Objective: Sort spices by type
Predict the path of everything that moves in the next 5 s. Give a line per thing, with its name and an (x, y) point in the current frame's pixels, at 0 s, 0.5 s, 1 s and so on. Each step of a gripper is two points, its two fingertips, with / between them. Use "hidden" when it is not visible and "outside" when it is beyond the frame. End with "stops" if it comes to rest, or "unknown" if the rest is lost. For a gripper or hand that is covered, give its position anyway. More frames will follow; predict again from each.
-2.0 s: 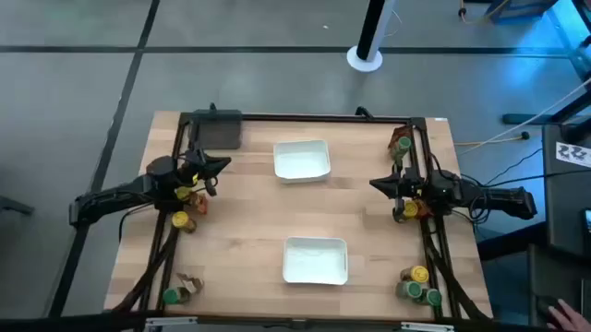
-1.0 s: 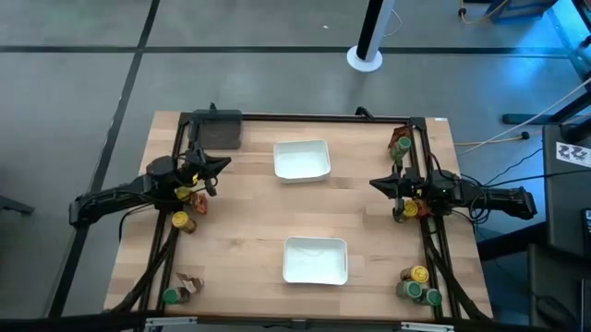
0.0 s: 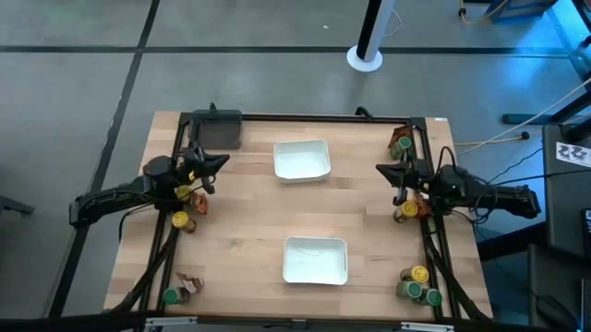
robot's right gripper: (375, 167)/(376, 167) (379, 173)/(379, 173) (377, 191)/(377, 191) (400, 203)/(401, 203) (404, 209)/(411, 198) (402, 213)/(411, 194) (404, 218)/(413, 200) (403, 219)/(411, 204) (405, 219)/(410, 207) (385, 204)/(390, 190) (357, 169)/(362, 155)

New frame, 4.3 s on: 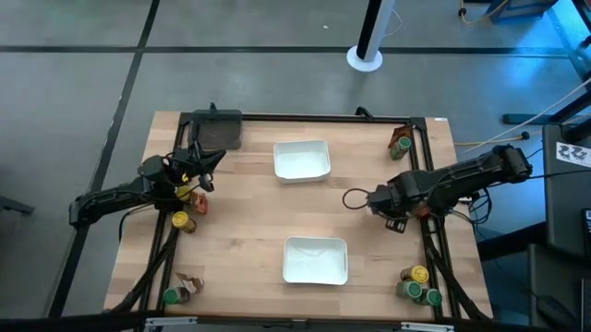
robot's right gripper: (395, 214)/(400, 201) (367, 180)/(372, 167) (345, 158)/(349, 144) (324, 151)/(326, 136) (325, 157)/(326, 143) (324, 159)/(325, 146) (322, 159)/(324, 145) (322, 157)/(323, 142) (326, 150)/(329, 134) (336, 148)/(340, 132) (342, 163)/(347, 147)

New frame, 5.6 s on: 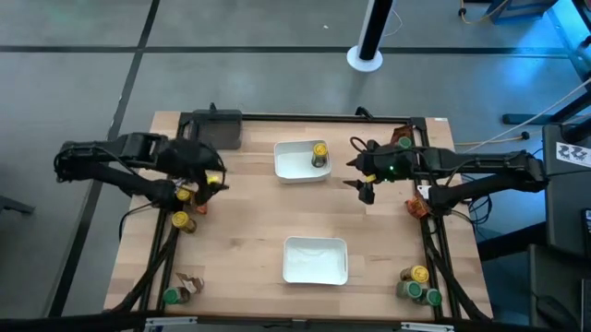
yellow-lidded spice jar: (184, 222) (184, 222) (184, 222) hidden hidden hidden hidden hidden hidden (221, 226) (260, 201)
robot's left gripper: (227, 172)/(229, 188) (205, 198)/(210, 212) (194, 208)/(199, 223) (186, 213)/(188, 229) (182, 210)/(184, 226) (181, 211)/(183, 227) (180, 212)/(182, 229) (182, 215)/(183, 228) (189, 215)/(192, 228) (212, 212)/(215, 224) (250, 190)/(252, 201)
robot's right gripper: (343, 181)/(347, 165) (341, 179)/(344, 162) (341, 179)/(344, 162) (341, 179)/(344, 162) (341, 179)/(344, 162) (341, 179)/(344, 162) (341, 179)/(344, 162) (341, 179)/(344, 162) (341, 179)/(344, 162) (341, 179)/(344, 162) (332, 180)/(335, 163)

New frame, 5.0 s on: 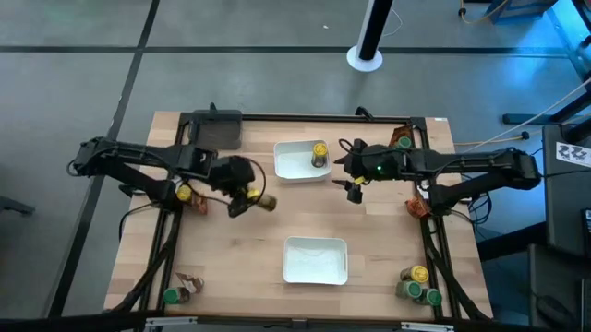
yellow-lidded spice jar: (262, 199) (288, 180) (296, 174) (297, 169) (297, 159) (301, 152) stops
robot's left gripper: (252, 187)/(254, 199) (278, 169)/(280, 182) (289, 163)/(290, 177) (296, 156)/(297, 170) (294, 142)/(297, 155) (301, 140)/(305, 152) (303, 140)/(307, 151) (304, 142)/(308, 154) (301, 142)/(306, 155) (283, 137)/(288, 152) (255, 144)/(259, 160)
robot's right gripper: (330, 181)/(333, 164) (312, 179)/(313, 168) (309, 175)/(310, 174) (308, 173)/(309, 173) (324, 170)/(324, 169) (332, 173)/(332, 172) stops

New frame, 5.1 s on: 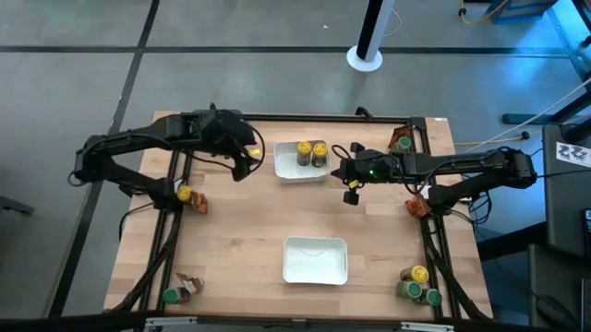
yellow-lidded spice jar: (188, 196) (188, 196) (188, 196) (188, 196) (188, 196) (188, 196) (188, 196) hidden hidden hidden (211, 181)
robot's left gripper: (256, 143)/(260, 159) (254, 151)/(257, 175) (232, 160)/(237, 183) (201, 173)/(208, 195) (189, 182)/(195, 203) (180, 184)/(185, 206) (179, 184)/(184, 206) (181, 183)/(185, 201) (185, 181)/(188, 193) (188, 175)/(192, 187) (204, 161)/(209, 174)

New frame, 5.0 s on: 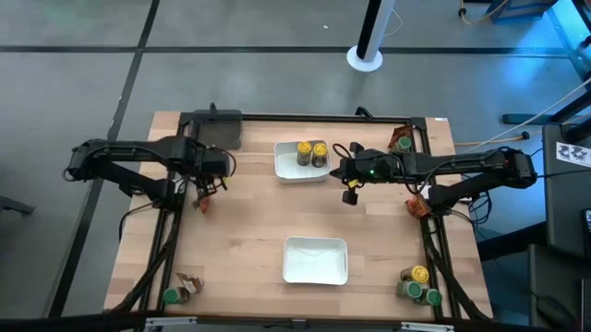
yellow-lidded spice jar: (211, 181) (255, 172) (288, 170) (296, 169) (292, 160) (287, 151) (292, 153) stops
robot's left gripper: (204, 161)/(209, 174) (244, 159)/(248, 172) (278, 162)/(281, 175) (290, 160)/(293, 174) (295, 154)/(297, 167) (287, 140)/(291, 152) (290, 144)/(295, 155) (290, 147)/(295, 157) (288, 145)/(296, 158) (283, 138)/(291, 153) (281, 149)/(287, 166)
robot's right gripper: (330, 174)/(330, 173) (322, 170)/(323, 169) (314, 171)/(314, 171) (309, 175)/(309, 175) (312, 175)/(312, 175) (326, 173)/(326, 172) (327, 173)/(327, 173) (327, 174)/(327, 174) (327, 174)/(327, 174) (325, 174)/(325, 173) (345, 194)/(347, 175)

